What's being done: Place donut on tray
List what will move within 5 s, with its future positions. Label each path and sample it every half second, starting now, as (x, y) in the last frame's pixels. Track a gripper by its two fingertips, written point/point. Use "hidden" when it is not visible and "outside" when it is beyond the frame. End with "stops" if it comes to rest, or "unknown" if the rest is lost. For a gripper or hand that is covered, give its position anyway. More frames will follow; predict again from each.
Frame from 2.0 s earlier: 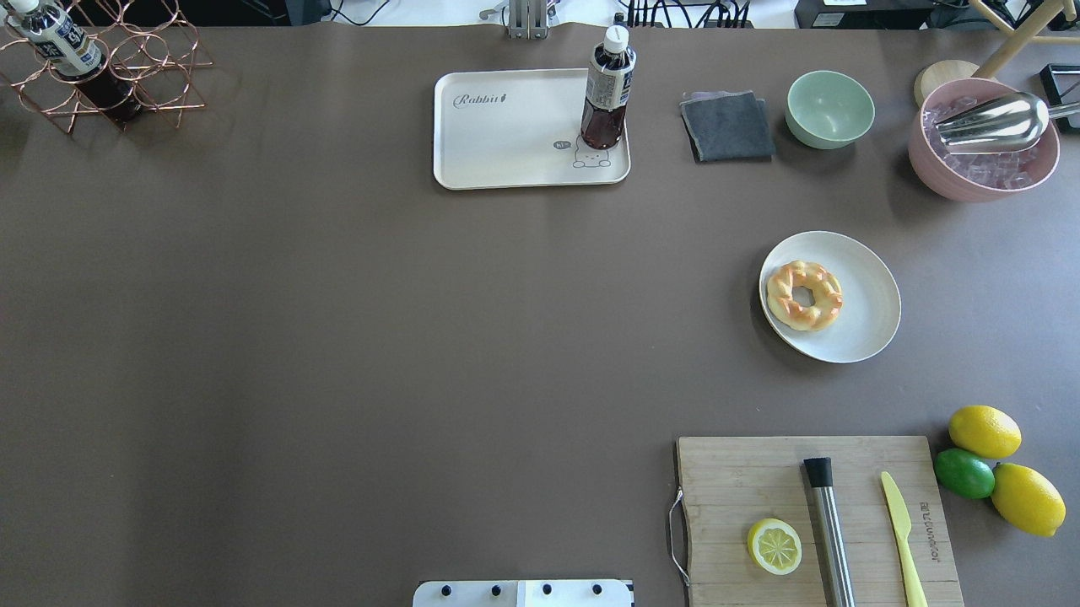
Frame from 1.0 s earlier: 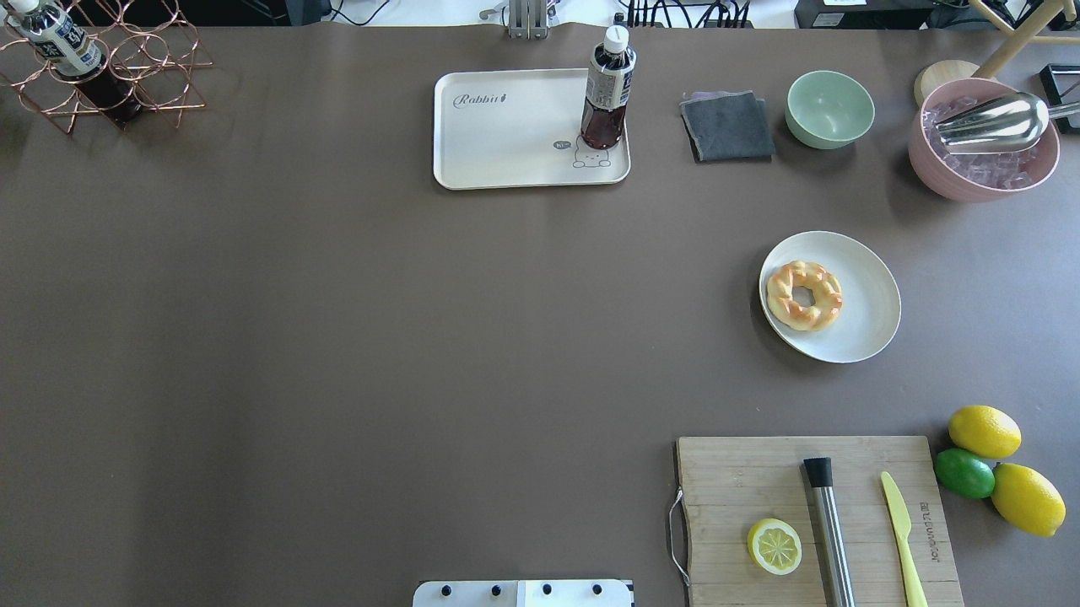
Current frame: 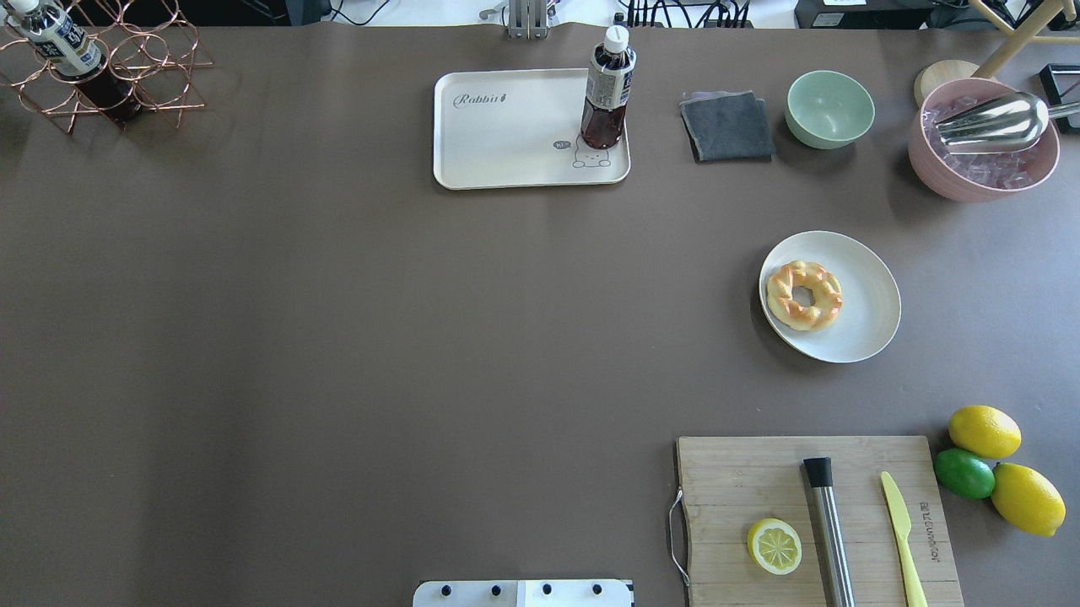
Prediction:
white round plate: (830, 297) (830, 297) (830, 297) (831, 296) (830, 292) (807, 275) (761, 258) (667, 239) (600, 256) (552, 275) (492, 308)
golden twisted donut: (805, 295) (805, 295) (805, 295) (805, 295) (805, 291) (782, 275) (736, 258) (641, 238) (577, 251) (531, 267) (473, 297)
robot's left gripper: outside outside outside outside outside outside outside outside (169, 276)/(233, 264) (309, 313)/(377, 296) (346, 322)/(411, 305)
robot's right gripper: (1053, 278)/outside (922, 276)/(969, 269) (875, 267)/(916, 263) (871, 274)/(899, 271) (875, 272)/(879, 271) (858, 260)/(861, 260) (810, 246)/(813, 246) (732, 238)/(735, 239) (641, 265)/(644, 266) (599, 291)/(602, 291) (570, 310)/(573, 311)

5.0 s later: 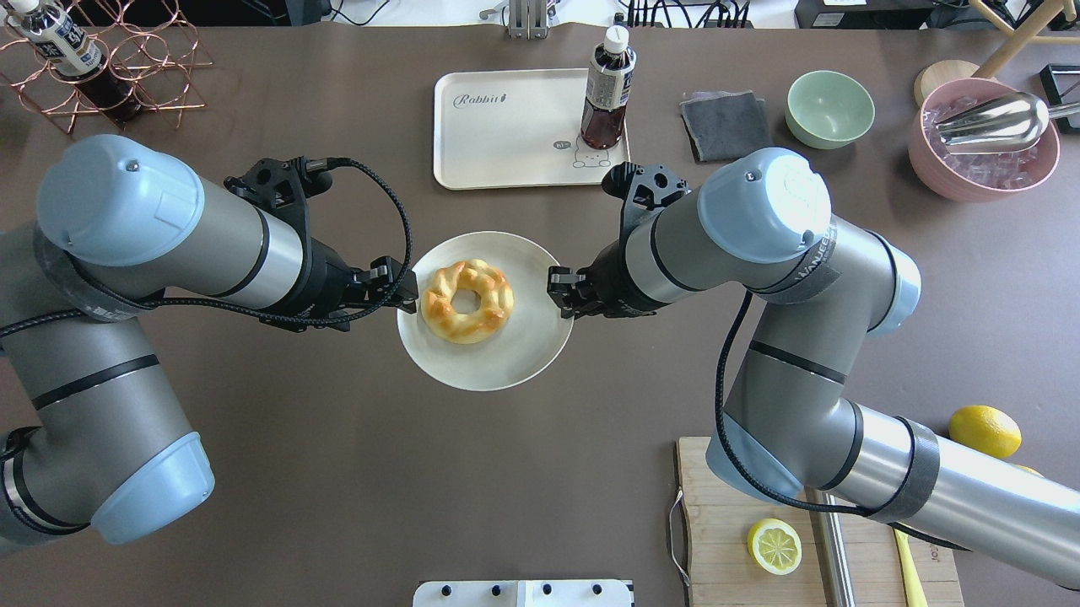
white round plate: (486, 312) (467, 295) (466, 292) (471, 293) (480, 296) (490, 290) (477, 249) (469, 168) (475, 121) (483, 107) (492, 105)
golden twisted donut: (467, 300) (450, 285) (449, 281) (454, 279) (466, 277) (488, 263) (475, 225) (467, 154) (472, 110) (478, 98) (488, 96)
robot's left gripper: (348, 322)/(412, 305) (372, 328)/(413, 316) (387, 329)/(404, 323) (396, 326)/(400, 325) (403, 325)/(407, 324) (409, 315)/(412, 314) (395, 267)/(398, 266) (406, 197)/(408, 195) (423, 160)/(425, 159) (438, 147)/(439, 146) (461, 157)/(462, 155)
robot's right gripper: (567, 311)/(570, 311) (547, 299)/(551, 300) (549, 295)/(553, 296) (547, 294)/(550, 294) (527, 288)/(565, 297) (522, 273)/(594, 293) (602, 260)/(672, 284) (698, 256)/(766, 269) (835, 235)/(899, 229) (954, 245)/(1011, 228) (1010, 249)/(1064, 228)

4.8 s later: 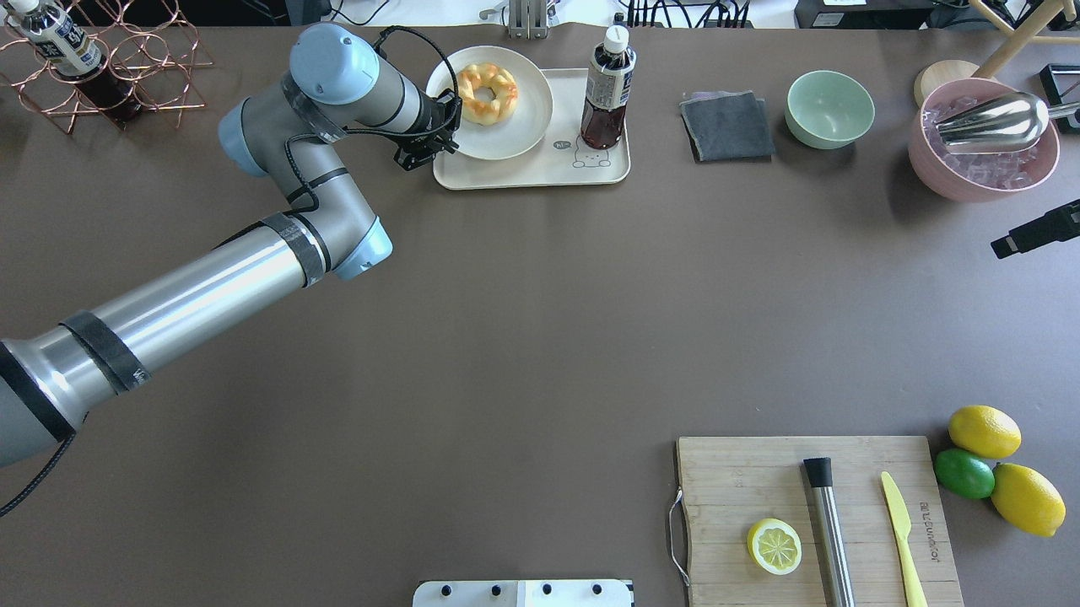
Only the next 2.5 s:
golden twisted donut: (486, 93) (491, 99) (496, 105) stops
robot's left gripper: (451, 150)/(453, 148) (462, 162)/(470, 153) (377, 166)/(416, 123) (168, 190)/(231, 170) outside outside
robot's right gripper: (996, 250)/(1050, 230) (1016, 246)/(1070, 226) (1021, 242)/(1076, 222) (1053, 220)/outside outside outside

